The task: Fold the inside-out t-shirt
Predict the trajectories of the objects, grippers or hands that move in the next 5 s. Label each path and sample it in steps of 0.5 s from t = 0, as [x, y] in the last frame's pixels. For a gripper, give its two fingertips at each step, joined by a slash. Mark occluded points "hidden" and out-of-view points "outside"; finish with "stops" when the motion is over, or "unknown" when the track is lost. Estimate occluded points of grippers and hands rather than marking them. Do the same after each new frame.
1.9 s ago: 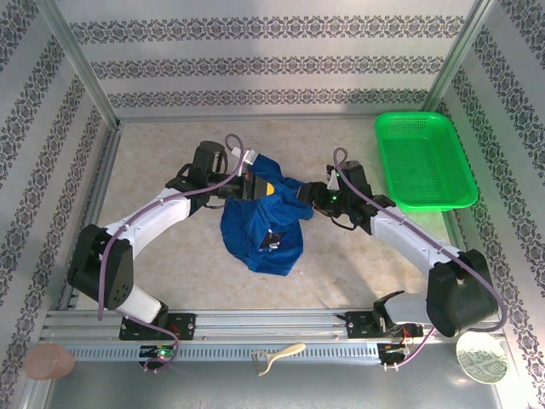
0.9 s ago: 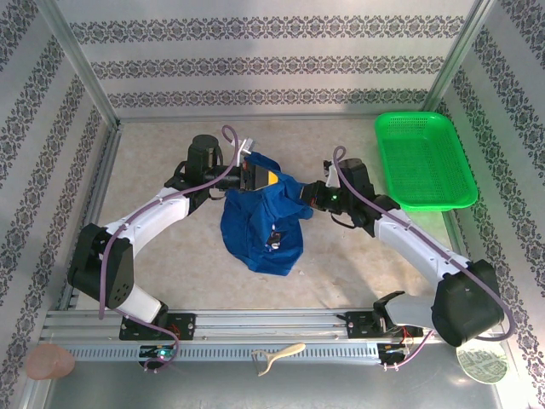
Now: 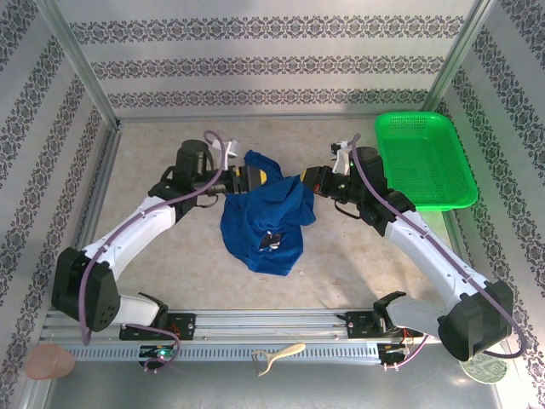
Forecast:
blue t-shirt: [267, 216] [267, 217] [267, 217] [267, 217] [268, 209] [269, 195] [271, 181] [286, 155] [308, 189] [308, 194] [307, 198]
robot's left gripper: [256, 178]/[265, 177] [272, 193]/[286, 199] [271, 177]/[286, 181] [266, 186]/[283, 191] [274, 188]/[274, 188] [279, 130]/[280, 130] [278, 84]/[278, 84] [281, 50]/[282, 49] [246, 161]/[260, 153] [261, 199]/[276, 193] [264, 202]/[276, 198]
robot's right gripper: [301, 176]/[302, 176] [300, 181]/[300, 181] [297, 184]/[297, 184] [298, 184]/[298, 184] [301, 183]/[301, 184] [313, 157]/[314, 157] [276, 145]/[292, 149] [290, 117]/[291, 117] [319, 146]/[320, 146] [329, 152]/[329, 152] [330, 152]/[330, 152]

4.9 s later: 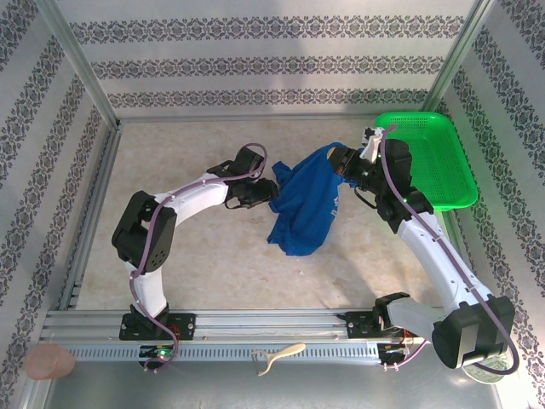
blue t-shirt: [307, 198] [309, 195] [315, 181] [306, 184] [296, 187] [287, 190] [287, 190] [287, 190] [287, 190] [287, 186] [290, 172]
robot's left gripper: [263, 201]/[275, 197] [268, 209]/[276, 206] [254, 164]/[254, 164] [220, 81]/[220, 81] [207, 97]/[207, 96] [202, 124]/[210, 113] [252, 215]/[268, 218] [263, 235]/[278, 242] [265, 238]/[276, 243] [253, 198]/[253, 198] [210, 95]/[210, 95]
robot's right gripper: [330, 152]/[330, 152] [330, 152]/[330, 152] [356, 135]/[357, 135] [365, 137]/[365, 137] [336, 130]/[336, 131] [330, 130]/[357, 142] [329, 223]/[348, 235] [321, 248]/[340, 260] [321, 249]/[334, 256] [338, 219]/[339, 219] [374, 108]/[375, 108]

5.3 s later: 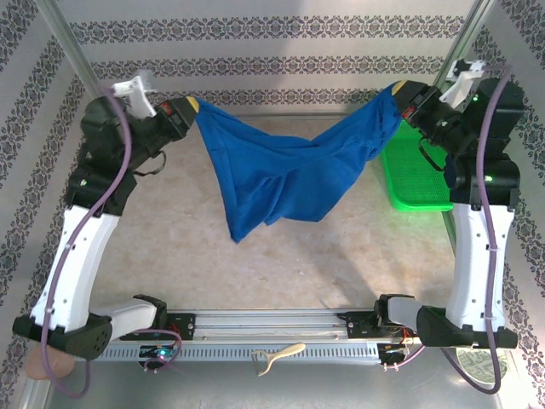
blue t-shirt: [292, 164] [297, 161] [284, 178] [284, 178] [284, 178] [283, 178] [283, 177] [289, 178] [291, 200] stops
robot's left gripper: [195, 102]/[195, 102] [191, 101]/[191, 101] [194, 95]/[204, 86] [220, 191]/[234, 182] [225, 227]/[240, 217] [232, 234]/[248, 226] [242, 234]/[242, 233] [208, 164]/[208, 164] [195, 166]/[195, 166] [193, 187]/[204, 179] [193, 213]/[205, 203]
robot's right gripper: [396, 87]/[396, 87] [368, 66]/[368, 66] [327, 88]/[349, 100] [352, 151]/[372, 167] [348, 212]/[364, 227] [345, 211]/[357, 223] [351, 214]/[351, 214] [367, 173]/[367, 174] [362, 167]/[368, 173] [361, 203]/[374, 215] [354, 242]/[368, 256]

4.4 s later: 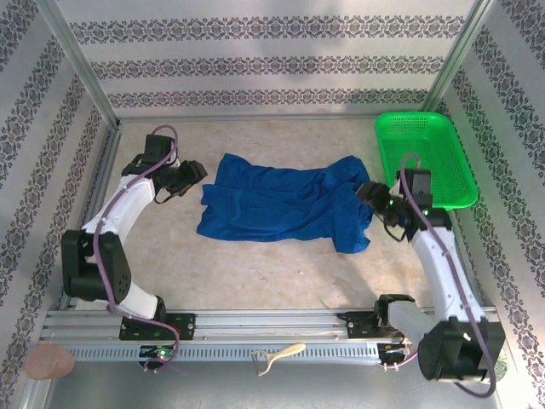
blue t-shirt: [290, 204] [290, 204] [290, 204] [290, 204] [290, 204] [290, 204] [290, 204] [290, 203] [292, 194] [297, 178] [284, 195]
robot's left gripper: [194, 184]/[204, 176] [193, 213]/[205, 204] [193, 210]/[205, 201] [193, 203]/[205, 194] [193, 203]/[205, 194] [194, 204]/[206, 195] [196, 206]/[208, 197] [200, 206]/[213, 198] [202, 150]/[202, 150] [179, 130]/[179, 130] [193, 133]/[195, 129]
robot's right gripper: [362, 193]/[374, 205] [354, 243]/[369, 257] [360, 233]/[371, 249] [364, 241]/[371, 256] [365, 242]/[370, 255] [359, 226]/[364, 239] [358, 239]/[362, 251] [359, 241]/[359, 242] [384, 180]/[384, 181] [411, 154]/[411, 154] [387, 166]/[387, 167]

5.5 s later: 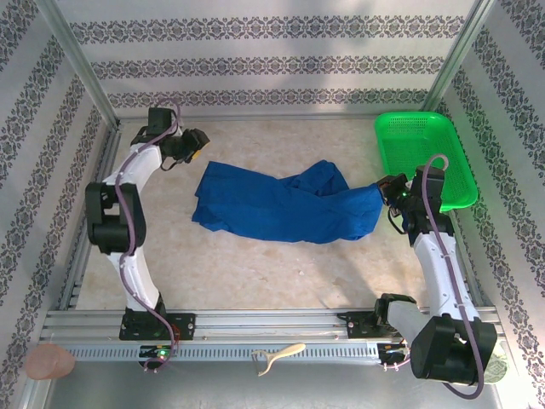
blue t-shirt: [285, 205] [285, 206] [285, 206] [285, 206] [285, 206] [289, 181] [280, 100] [293, 108] [278, 125] [265, 58] [276, 127]
robot's left gripper: [200, 151]/[208, 143] [200, 196]/[212, 190] [196, 202]/[209, 197] [201, 203]/[213, 198] [204, 201]/[211, 199] [196, 139]/[196, 139] [136, 36]/[136, 36] [112, 21]/[112, 21] [156, 48]/[157, 48] [123, 10]/[123, 10] [166, 130]/[166, 130]
robot's right gripper: [380, 182]/[380, 182] [380, 188]/[380, 189] [380, 188]/[380, 189] [380, 189]/[380, 189] [380, 189]/[380, 189] [386, 151]/[386, 151] [440, 53]/[440, 53] [505, 1]/[504, 1] [420, 13]/[420, 14] outside [375, 154]/[375, 154]

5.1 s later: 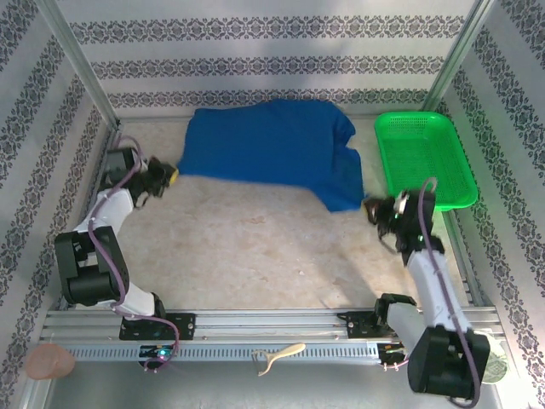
blue t-shirt: [279, 148] [276, 189] [272, 193] [270, 197] [270, 197] [269, 198] [269, 200] [270, 200] [270, 200] [260, 193] [259, 193]
robot's left gripper: [176, 170]/[176, 170] [177, 201]/[177, 201] [173, 232]/[175, 230] [150, 198]/[163, 183] [188, 160]/[200, 147] [193, 160]/[205, 148] [192, 159]/[204, 146] [219, 132]/[230, 119] [240, 138]/[249, 125] [214, 133]/[222, 119] [210, 119]/[219, 104]
robot's right gripper: [363, 201]/[363, 201] [357, 249]/[357, 249] [355, 261]/[355, 261] [360, 255]/[364, 268] [344, 209]/[349, 216] [355, 224]/[360, 233] [358, 234]/[362, 246] [347, 204]/[352, 214] [350, 212]/[355, 223] [351, 218]/[356, 229] [352, 200]/[358, 210]

